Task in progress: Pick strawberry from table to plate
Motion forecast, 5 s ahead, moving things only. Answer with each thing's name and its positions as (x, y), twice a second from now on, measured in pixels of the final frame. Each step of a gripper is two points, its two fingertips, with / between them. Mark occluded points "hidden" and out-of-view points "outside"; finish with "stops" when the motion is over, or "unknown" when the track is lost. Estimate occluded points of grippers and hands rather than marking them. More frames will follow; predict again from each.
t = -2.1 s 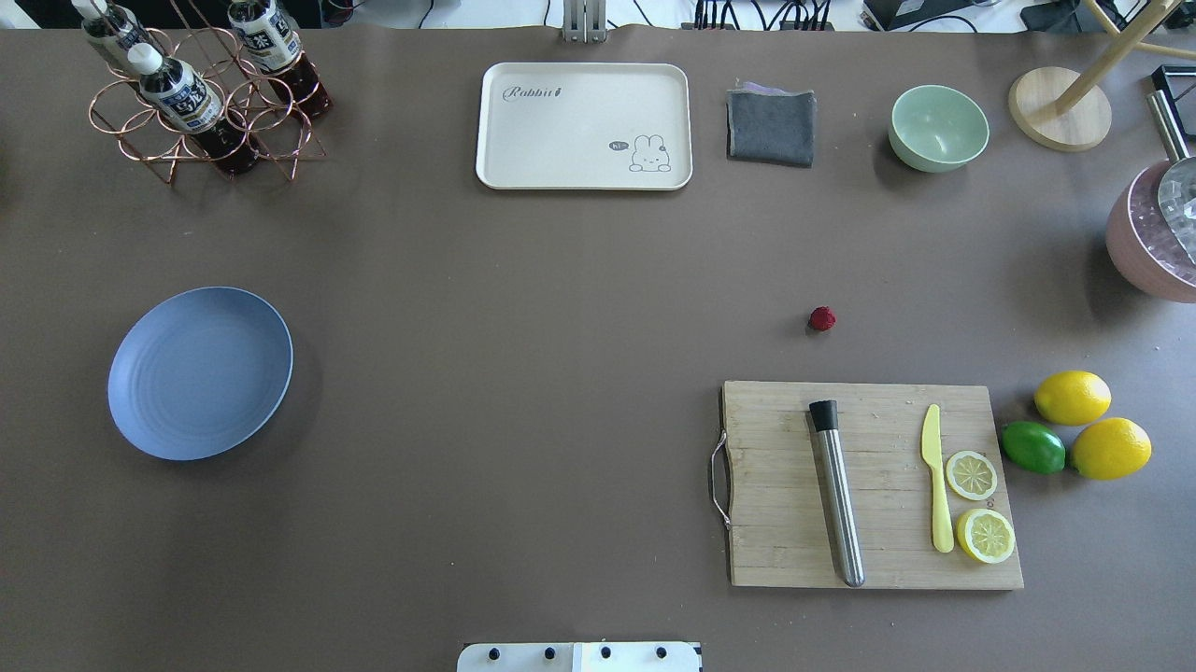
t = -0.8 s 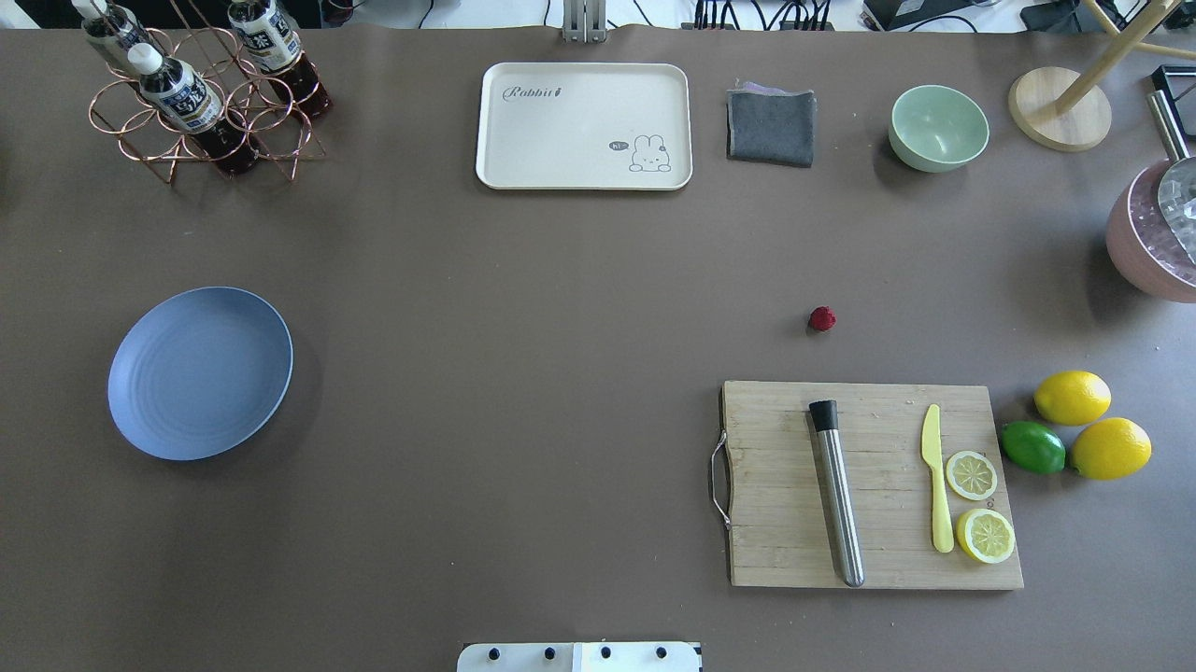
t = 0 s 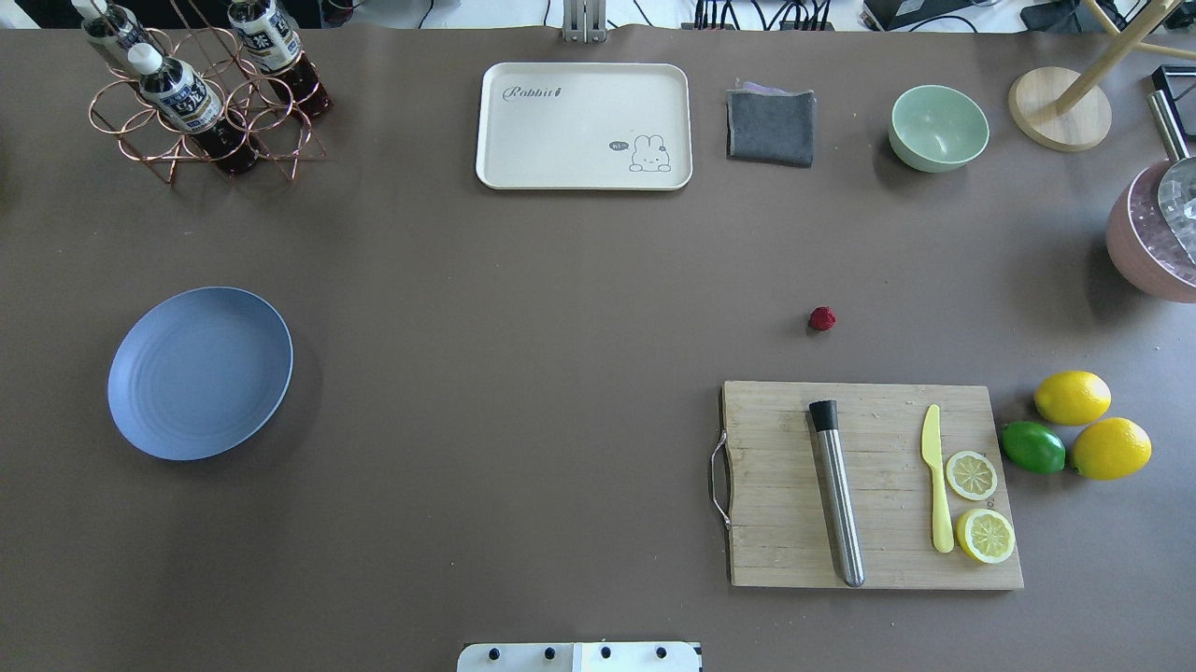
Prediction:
robot's left gripper: outside outside outside outside outside outside outside/(13, 299) (53, 328)/(108, 331) (86, 342)/(140, 346) (101, 355)/(150, 360) (131, 366)/(143, 367)

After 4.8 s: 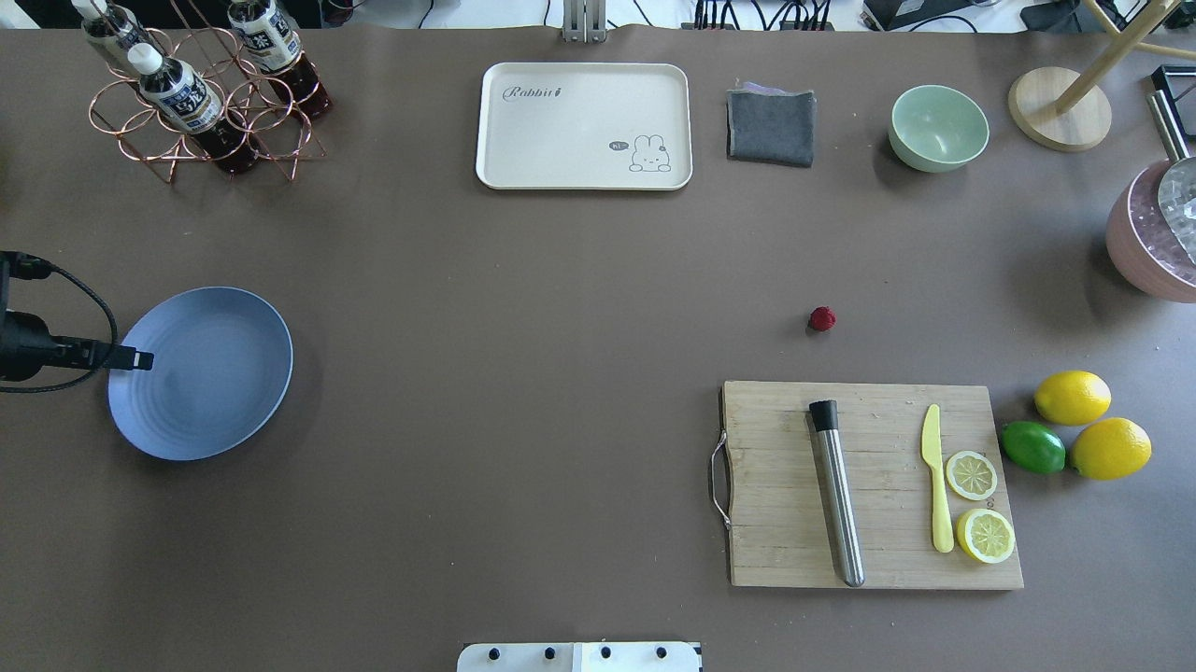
blue plate: (200, 373) (221, 342) (241, 310) (334, 306) (450, 310) (523, 321) (552, 340) (581, 360) (591, 366) stops
robot's left gripper: (117, 361)/(148, 364) (135, 369)/(139, 369) (153, 310)/(156, 309) (259, 284)/(262, 283) (413, 316)/(416, 315) (498, 361)/(502, 360) (513, 374)/(517, 373) (508, 377)/(512, 376) (479, 381)/(518, 368) (457, 377)/(517, 357) (449, 376)/(509, 357)
robot's right gripper: outside outside (1190, 203)/outside (1091, 196)/(1162, 201) (981, 199)/(1052, 208) (899, 218)/(968, 229) (855, 244)/(923, 253) (841, 258)/(908, 268) (827, 276)/(895, 285) (806, 299)/(873, 305) (792, 308)/(858, 312)

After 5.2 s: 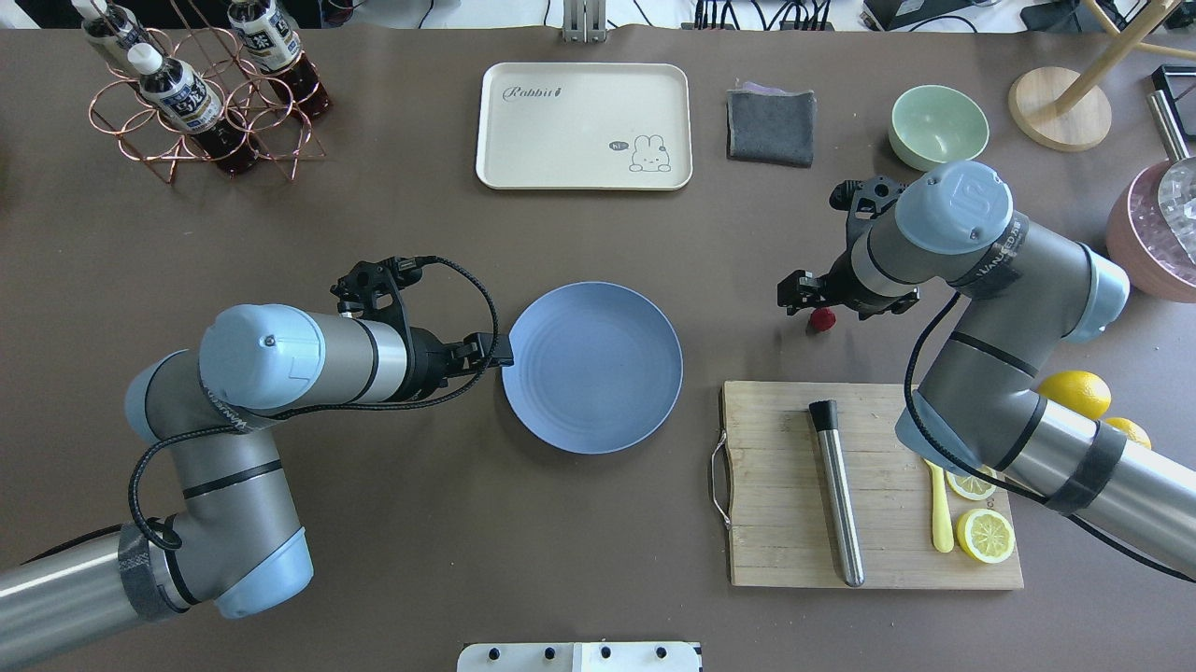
red strawberry: (822, 319) (822, 319) (822, 319) (787, 300) (711, 314) (667, 332) hidden hidden hidden hidden (594, 379)
robot's left gripper: (448, 376)/(508, 357) (447, 376)/(507, 357) (444, 376)/(504, 356) (392, 324)/(454, 310) (252, 264)/(316, 273) (122, 230)/(187, 236) (17, 223)/(79, 233) outside/(16, 226) outside/(2, 225) outside outside
robot's right gripper: (790, 309)/(856, 313) (795, 314)/(856, 317) (807, 316)/(830, 318) (779, 294)/(802, 296) (692, 305)/(717, 308) (624, 338)/(649, 340) (588, 354)/(612, 355) (582, 376)/(606, 377) (565, 378)/(607, 379) (559, 354)/(629, 359) (675, 318)/(751, 322)

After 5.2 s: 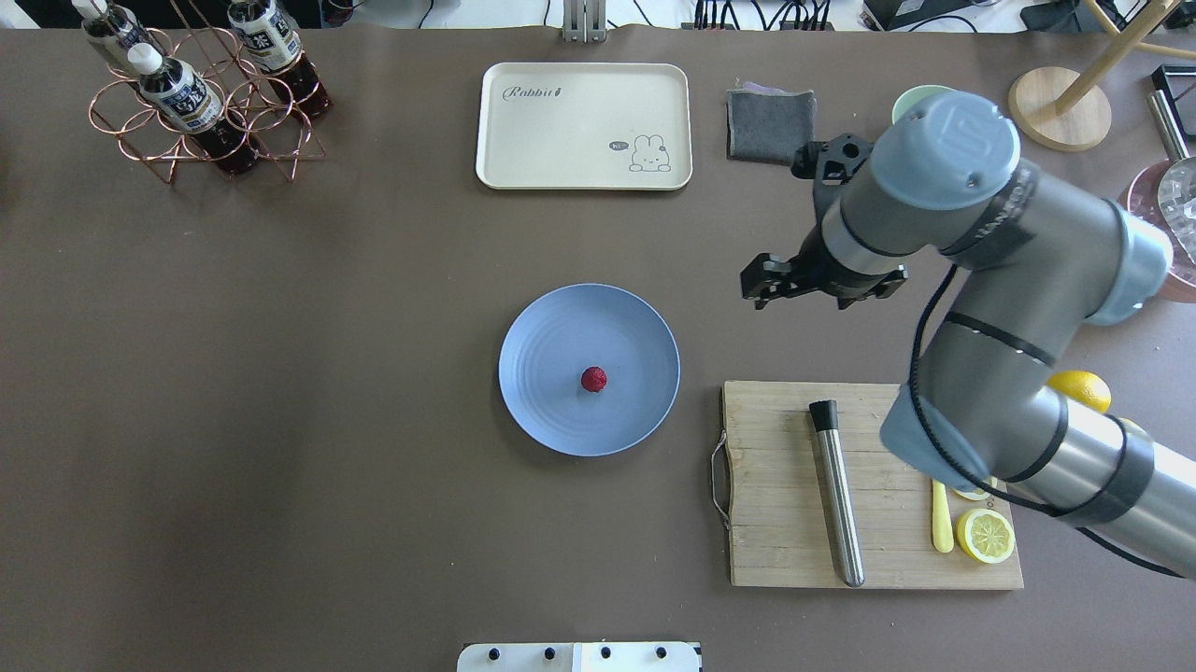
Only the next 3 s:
robot's right gripper: (759, 302)/(835, 301) (1020, 258)/(1095, 244) outside outside outside outside outside

